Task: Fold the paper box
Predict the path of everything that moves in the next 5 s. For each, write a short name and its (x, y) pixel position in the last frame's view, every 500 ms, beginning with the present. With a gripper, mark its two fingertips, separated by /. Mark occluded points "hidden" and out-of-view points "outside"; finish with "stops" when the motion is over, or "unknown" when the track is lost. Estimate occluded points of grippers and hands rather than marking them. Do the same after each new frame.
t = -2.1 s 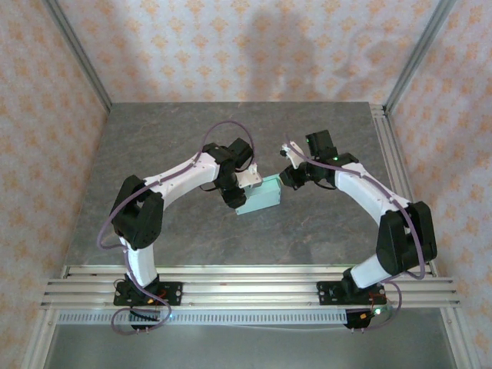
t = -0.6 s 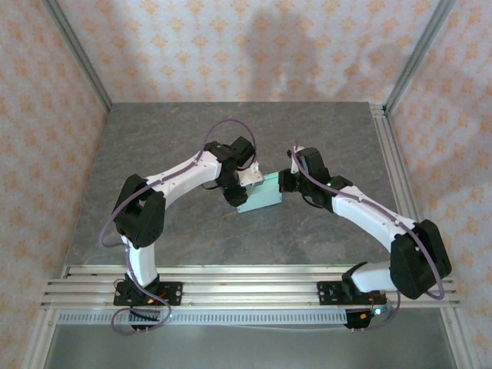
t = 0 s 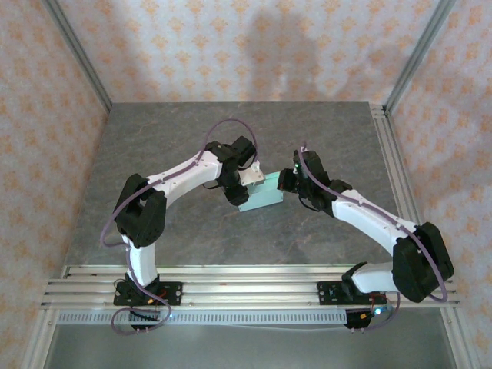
robot's left gripper: (236, 193)/(240, 200) (236, 193)/(240, 201) (234, 191)/(242, 203) (232, 182)/(246, 199) (226, 179)/(238, 186) (230, 179)/(235, 182) (230, 181)/(234, 183) (233, 182)/(233, 182) (236, 182)/(237, 182) (243, 184)/(243, 184) (247, 183)/(247, 182)
robot's right gripper: (282, 176)/(282, 176) (282, 178)/(282, 178) (282, 178)/(282, 178) (281, 177)/(281, 177) (281, 177)/(281, 177) (281, 177)/(281, 177) (281, 178)/(281, 178) (281, 178)/(282, 178) (284, 180)/(284, 180) (288, 180)/(288, 180) (292, 180)/(292, 180)

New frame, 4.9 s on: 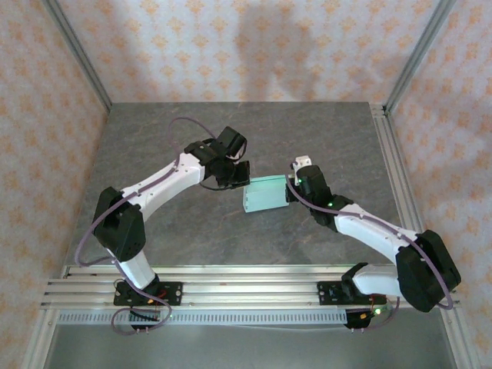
robot's left gripper: (247, 183)/(247, 183) (249, 181)/(249, 181) (250, 181)/(250, 181) (250, 188)/(250, 188) (251, 201)/(251, 201) (250, 200)/(250, 200) (250, 200)/(250, 200) (245, 197)/(257, 197) (240, 184)/(253, 182) (244, 196)/(250, 194) (248, 193)/(251, 193)
robot's right gripper: (291, 180)/(291, 180) (294, 182)/(294, 182) (295, 182)/(295, 182) (296, 185)/(296, 185) (295, 189)/(295, 189) (287, 191)/(309, 185) (293, 169)/(312, 170) (290, 182)/(307, 182) (290, 183)/(307, 183) (290, 185)/(307, 185) (292, 177)/(305, 180)

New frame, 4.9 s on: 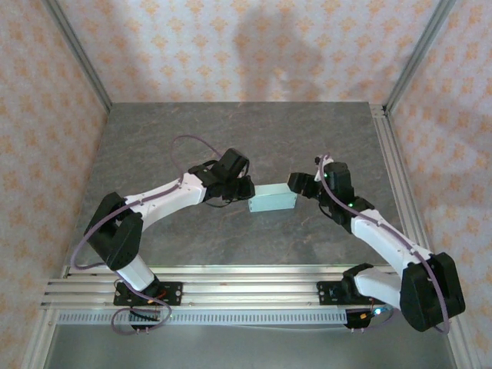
mint green paper box: (272, 198) (272, 196) (273, 194) (273, 194) (274, 193) (274, 191) (274, 191) (274, 191) (274, 191) (274, 191) (268, 186)
robot's left gripper: (248, 194)/(251, 193) (249, 193)/(251, 193) (248, 193)/(253, 192) (252, 192)/(252, 192) (252, 191)/(253, 191) (253, 190)/(253, 190) (246, 187)/(258, 185) (259, 157)/(276, 168) (279, 169)/(288, 185) (276, 178)/(282, 190) (275, 178)/(279, 187)
robot's right gripper: (291, 177)/(306, 180) (295, 185)/(295, 185) (288, 184)/(298, 187) (296, 182)/(296, 183) (281, 187)/(300, 187) (286, 189)/(298, 188) (292, 179)/(312, 182) (309, 171)/(327, 179) (311, 172)/(329, 181) stops

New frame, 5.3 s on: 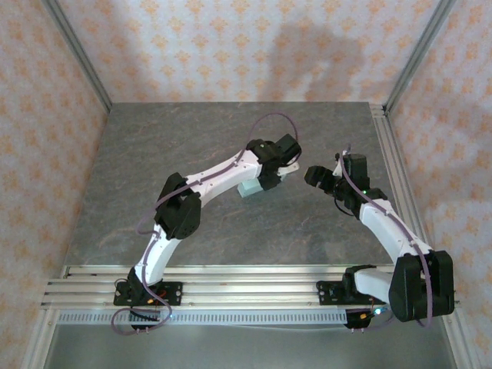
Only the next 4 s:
mint green paper box: (259, 179) hidden hidden (234, 175) stops
robot's left gripper: (264, 172)/(268, 180) (244, 160)/(248, 168) (242, 160)/(248, 174) (226, 165)/(240, 184) (175, 162)/(203, 170) (139, 181)/(168, 178) (146, 176)/(173, 174) (149, 173)/(176, 172) (150, 173)/(176, 171)
robot's right gripper: (309, 174)/(327, 182) (309, 174)/(326, 182) (308, 173)/(326, 181) (308, 172)/(326, 179) (328, 158)/(352, 166) (337, 170)/(362, 179) (334, 169)/(358, 176) stops

